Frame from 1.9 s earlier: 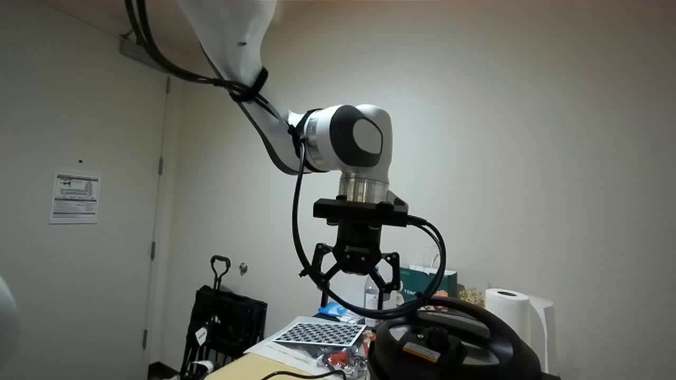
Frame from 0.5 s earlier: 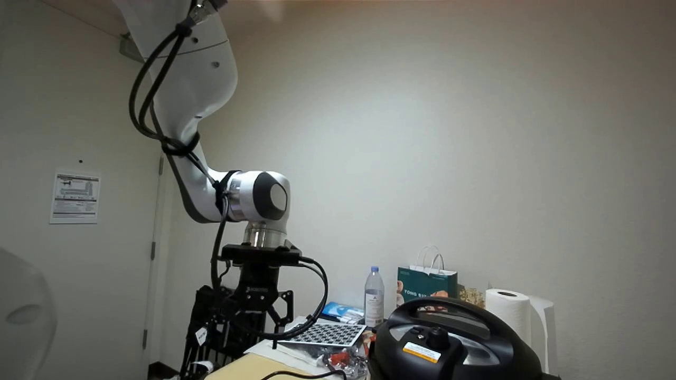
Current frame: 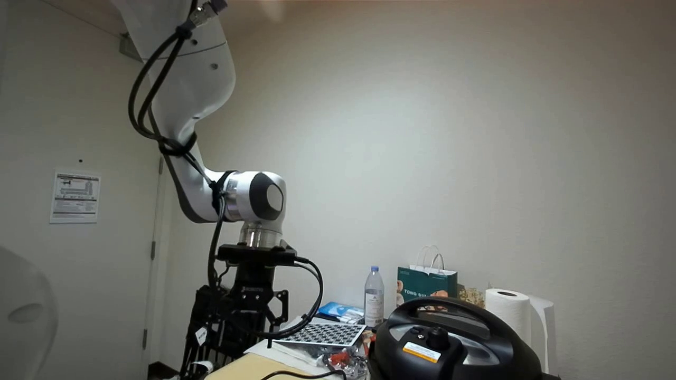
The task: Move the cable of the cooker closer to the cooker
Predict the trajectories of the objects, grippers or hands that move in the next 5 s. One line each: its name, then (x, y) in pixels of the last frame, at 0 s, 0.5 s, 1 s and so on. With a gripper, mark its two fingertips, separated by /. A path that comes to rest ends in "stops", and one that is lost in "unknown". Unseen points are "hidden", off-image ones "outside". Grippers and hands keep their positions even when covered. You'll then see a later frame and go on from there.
gripper: (268, 348)/(221, 347) (217, 358)/(168, 363) (208, 361)/(159, 367) (202, 355)/(157, 365) (193, 356)/(149, 369) (189, 364)/(146, 376) (177, 365)/(136, 378) (198, 355)/(161, 370) (210, 352)/(175, 369) (213, 364)/outside (212, 373)/outside

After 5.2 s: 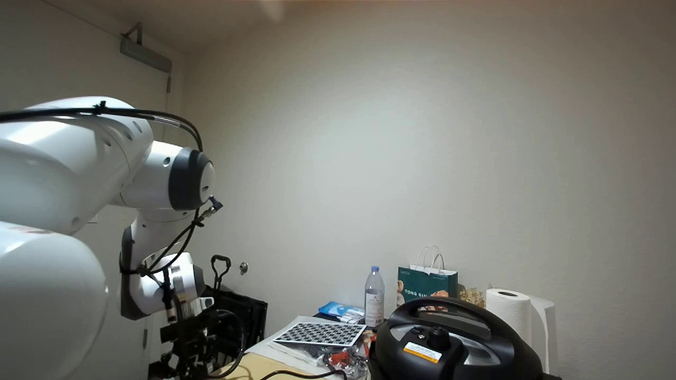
black power cable: (299, 375) (292, 370) (291, 364) (293, 358) (297, 353) (315, 350) (316, 355) (329, 364) (337, 377) (339, 377) (356, 378)
gripper: (207, 376)/outside (197, 379)/outside (201, 374)/(195, 376) (215, 342)/(210, 344) (218, 345)/(213, 347) (257, 348)/(252, 351) (259, 354)/(254, 357) (279, 360)/(275, 362) (314, 374)/(311, 376) (310, 375)/(306, 377) outside

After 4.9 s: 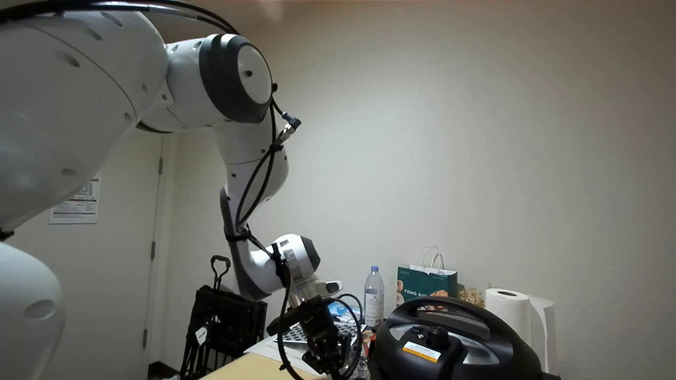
gripper: outside outside (360, 373)/(355, 376) (360, 374)/(355, 377) (360, 363)/(357, 366) (364, 362)/(362, 366) (362, 366)/(360, 369) (367, 356)/(366, 359) (364, 345)/(368, 353) (351, 327)/(355, 339) (344, 333)/(348, 346)

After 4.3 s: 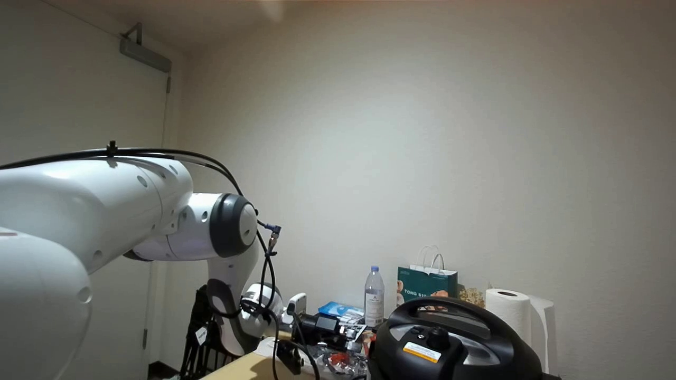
gripper: (356, 335)/(361, 346) (348, 325)/(353, 338) (332, 344)/(335, 356) (328, 346)/(328, 355) (325, 326)/(321, 328) (323, 327)/(319, 329) (317, 330)/(321, 330) (327, 329)/(335, 329) (355, 332)/(357, 330) (380, 363)/(391, 356) (372, 365)/(382, 357)

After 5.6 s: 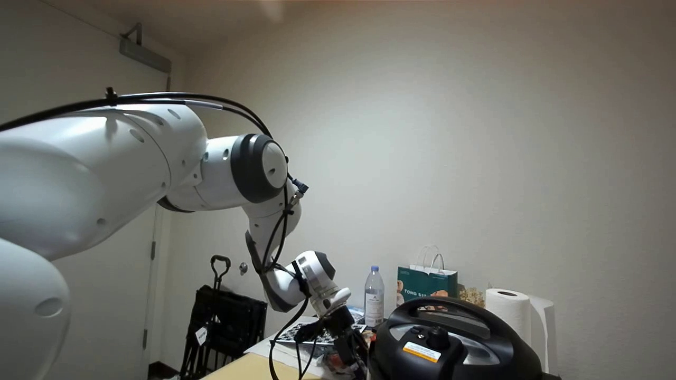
gripper: (363, 378)/(372, 368) (368, 378)/(377, 368) outside/(383, 374) outside/(386, 379) outside outside (356, 377)/(369, 378) outside/(377, 375) outside/(385, 379) outside outside

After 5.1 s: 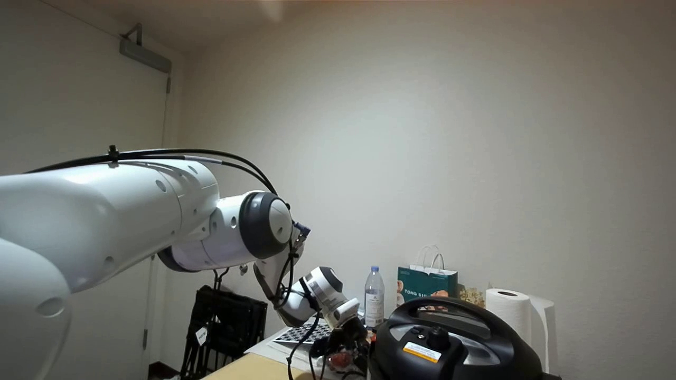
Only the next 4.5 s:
black power cable: (352, 375) (354, 370) (356, 364) (357, 360) (355, 359) (352, 357) (348, 364) (348, 371) stops
gripper: outside outside outside outside outside (393, 379)/outside (391, 379)/outside (382, 377)/outside (364, 379)/outside outside

